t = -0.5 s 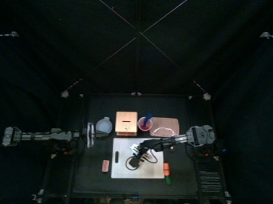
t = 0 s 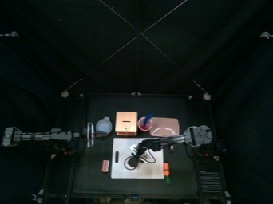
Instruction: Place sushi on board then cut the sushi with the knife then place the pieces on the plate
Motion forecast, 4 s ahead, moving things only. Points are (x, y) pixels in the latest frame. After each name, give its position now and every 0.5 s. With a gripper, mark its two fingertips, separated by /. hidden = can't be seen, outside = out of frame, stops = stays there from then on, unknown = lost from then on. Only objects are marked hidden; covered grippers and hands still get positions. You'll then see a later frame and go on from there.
right gripper: (133, 157)/(142, 163) (133, 152)/(141, 158) (132, 148)/(140, 154) (133, 141)/(139, 149) (134, 136)/(137, 143) (136, 130)/(136, 138) (138, 126)/(137, 134) (139, 124)/(138, 132) (140, 123)/(139, 131)

